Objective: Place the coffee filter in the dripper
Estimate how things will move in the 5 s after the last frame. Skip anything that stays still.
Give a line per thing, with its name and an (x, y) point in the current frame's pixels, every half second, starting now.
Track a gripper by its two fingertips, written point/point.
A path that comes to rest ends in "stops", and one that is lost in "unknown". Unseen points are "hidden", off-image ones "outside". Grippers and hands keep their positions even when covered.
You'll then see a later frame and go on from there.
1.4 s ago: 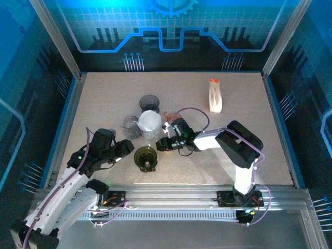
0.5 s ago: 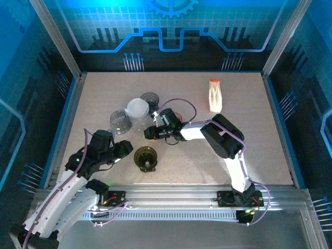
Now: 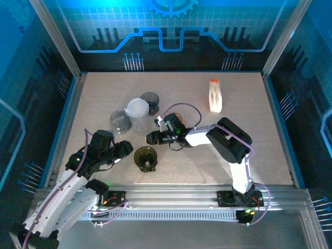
orange glass server: (174, 123) (174, 123) (174, 124) (174, 124) (176, 130) (177, 136) (178, 142) (177, 147) (176, 152) (176, 155) (176, 155)
robot's left gripper: (123, 153)/(131, 148) (123, 154)/(131, 148) (125, 153)/(134, 147) (127, 152)/(136, 146) (127, 153)/(136, 147) (127, 152)/(136, 147) (127, 152)/(136, 147) (127, 152)/(136, 146) (125, 152)/(136, 145) (122, 148)/(136, 140) (121, 149)/(134, 141)
robot's right gripper: (146, 140)/(151, 139) (156, 141)/(163, 139) (176, 122)/(188, 120) (169, 117)/(184, 113) (164, 115)/(178, 110) (167, 122)/(178, 117) (169, 142)/(180, 135) (166, 153)/(179, 144) (166, 148)/(182, 138) (158, 164)/(169, 150) (153, 176)/(162, 164)

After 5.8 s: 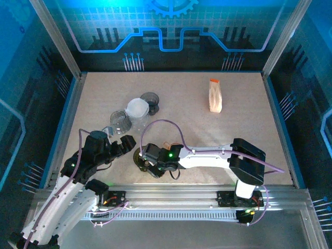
olive green dripper: (145, 159) (147, 159) (149, 159) (146, 158) (140, 158) (145, 161) (144, 160) (143, 158) (143, 155) (151, 146) (165, 146)
robot's left gripper: (121, 149)/(134, 141) (121, 149)/(134, 141) (122, 147)/(136, 138) (123, 147)/(136, 139) (122, 147)/(136, 138) (122, 146)/(136, 138) (122, 146)/(135, 138) (122, 146)/(135, 138) (122, 146)/(135, 138) (119, 139)/(133, 131) (128, 139)/(141, 131)
robot's right gripper: (153, 171)/(157, 166) (153, 166)/(156, 163) (160, 161)/(161, 160) (156, 159)/(157, 157) (151, 161)/(152, 159) (157, 168)/(162, 162) (153, 168)/(159, 160) (154, 165)/(154, 164) (152, 161)/(153, 160) (164, 152)/(165, 151) (186, 153)/(187, 152)

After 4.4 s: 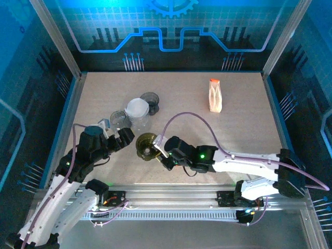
olive green dripper: (148, 146) (162, 146) (176, 145) stops
robot's left gripper: (119, 141)/(133, 133) (127, 139)/(140, 131) (129, 139)/(141, 131) (129, 140)/(141, 132) (129, 141)/(141, 133) (132, 140)/(142, 133) (141, 146)/(153, 140) (140, 146)/(152, 140) (139, 146)/(151, 141) stops
robot's right gripper: (159, 154)/(160, 153) (184, 153)/(185, 152) (187, 154)/(187, 153) (187, 155)/(188, 155) (182, 159)/(193, 149) (185, 151)/(199, 141) (205, 109)/(214, 108) (214, 96)/(219, 96) (214, 89)/(217, 89) stops

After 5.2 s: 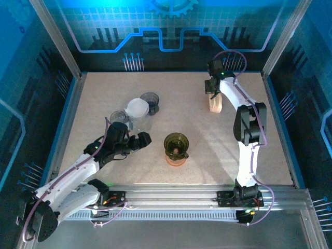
white paper coffee filter: (214, 95) (213, 94) (214, 92) (209, 96) (199, 126) (185, 142) (178, 144) (176, 142) stops
robot's left gripper: (137, 145)/(150, 139) (137, 146)/(149, 140) (136, 146)/(149, 140) (136, 145)/(148, 139) (136, 145)/(148, 139) (136, 144)/(149, 138) (138, 144)/(151, 138) (151, 135)/(160, 132) (160, 138)/(167, 138) (158, 143)/(165, 142) (158, 143)/(165, 143)
robot's right gripper: (213, 89)/(213, 89) (214, 87)/(214, 87) (219, 82)/(219, 82) (217, 86)/(217, 86) (205, 117)/(205, 117) (190, 137)/(190, 137) (185, 134)/(185, 134) (184, 133)/(184, 133) (184, 134)/(184, 134) (184, 134)/(185, 133) (179, 141)/(192, 133)

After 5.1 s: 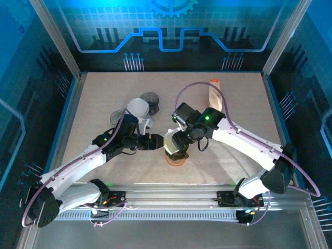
robot's right gripper: (179, 143)/(192, 135) (182, 145)/(195, 137) (184, 139)/(191, 135) (187, 138)/(187, 138) (187, 139)/(187, 139) (185, 138)/(188, 137) (176, 142)/(188, 134) (177, 145)/(188, 138) stops

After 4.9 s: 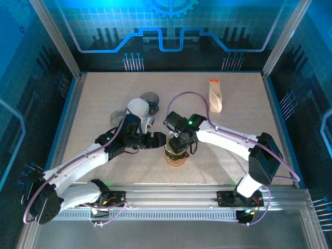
robot's left gripper: (158, 142)/(167, 141) (158, 141)/(166, 140) (159, 142)/(165, 141) (159, 142)/(165, 142) (159, 143)/(165, 142) (157, 142)/(166, 141) (152, 139)/(163, 137) (142, 150)/(153, 148) (152, 161)/(158, 160) (162, 162)/(164, 161) (165, 161)/(165, 161)
robot's right gripper: (177, 147)/(187, 140) (177, 147)/(188, 140) (177, 147)/(188, 140) (178, 146)/(189, 139) (181, 135)/(194, 128) (188, 134)/(202, 127) (195, 135)/(211, 128) (198, 151)/(212, 145) (196, 168)/(204, 164) (190, 167)/(195, 165) (186, 166)/(190, 165)

